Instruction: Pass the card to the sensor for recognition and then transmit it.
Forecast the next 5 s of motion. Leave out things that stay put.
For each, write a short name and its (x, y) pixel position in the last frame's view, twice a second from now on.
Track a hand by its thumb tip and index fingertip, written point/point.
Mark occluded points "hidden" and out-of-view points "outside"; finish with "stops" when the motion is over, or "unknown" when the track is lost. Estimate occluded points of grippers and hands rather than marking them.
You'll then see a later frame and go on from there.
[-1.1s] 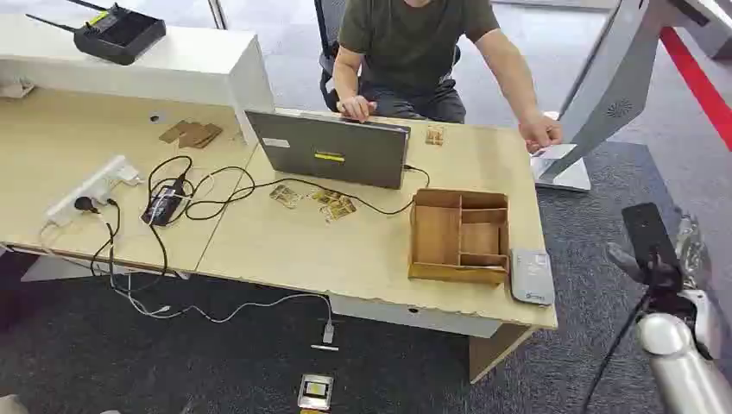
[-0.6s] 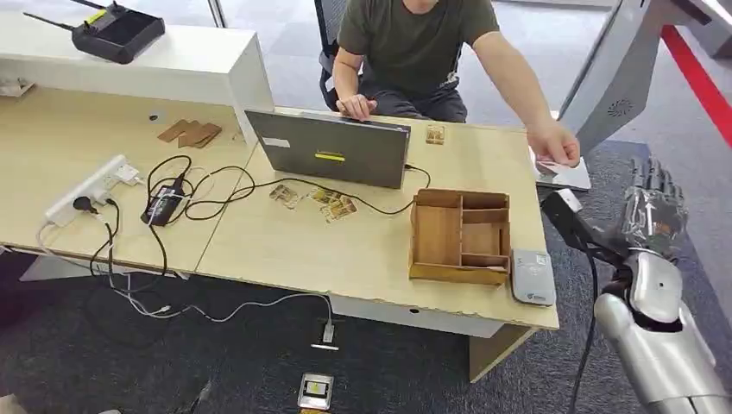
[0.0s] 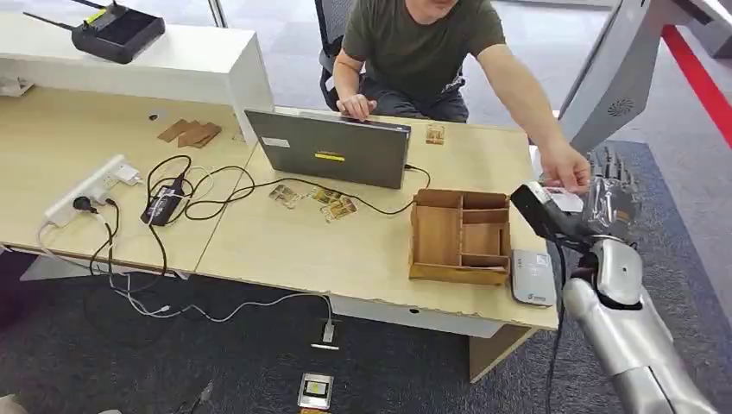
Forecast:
white card: (564, 200) (556, 206) (554, 241) (547, 281) (543, 263) (548, 206) (520, 176) (503, 170) (471, 110) (467, 117) (463, 125)
robot hand: (558, 212)/(592, 153) (545, 210)/(571, 185) (541, 243)/(565, 224) (536, 283)/(555, 268) (530, 265)/(552, 251) (533, 208)/(554, 188) (509, 183)/(522, 159) (495, 182)/(514, 160) (501, 201)/(524, 146) (491, 222)/(511, 170) (480, 242)/(499, 194)
human hand on the right: (550, 183)/(571, 190) (537, 185)/(554, 186) (512, 178)/(527, 183) (485, 167)/(495, 175) (484, 167)/(494, 175) (480, 159)/(489, 171) (469, 131)/(477, 157) (480, 157)/(495, 164) (475, 109)/(472, 120) (466, 113)/(466, 130) (458, 118)/(459, 141)

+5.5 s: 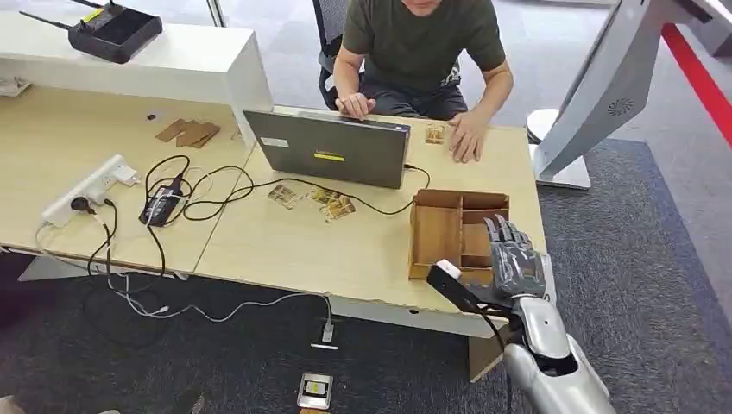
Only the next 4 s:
robot hand: (470, 263)/(486, 218) (472, 267)/(486, 225) (472, 259)/(486, 221) (472, 244)/(486, 210) (474, 224)/(487, 197) (476, 199)/(489, 180) (484, 185)/(499, 166) (489, 184)/(506, 159) (492, 185)/(512, 154)
human hand on the right: (450, 122)/(452, 151) (456, 130)/(455, 153) (459, 133)/(456, 154) (459, 133)/(456, 154) (460, 134)/(456, 154) (460, 134)/(456, 154) (447, 122)/(450, 155) (453, 130)/(451, 159) (464, 144)/(454, 162)

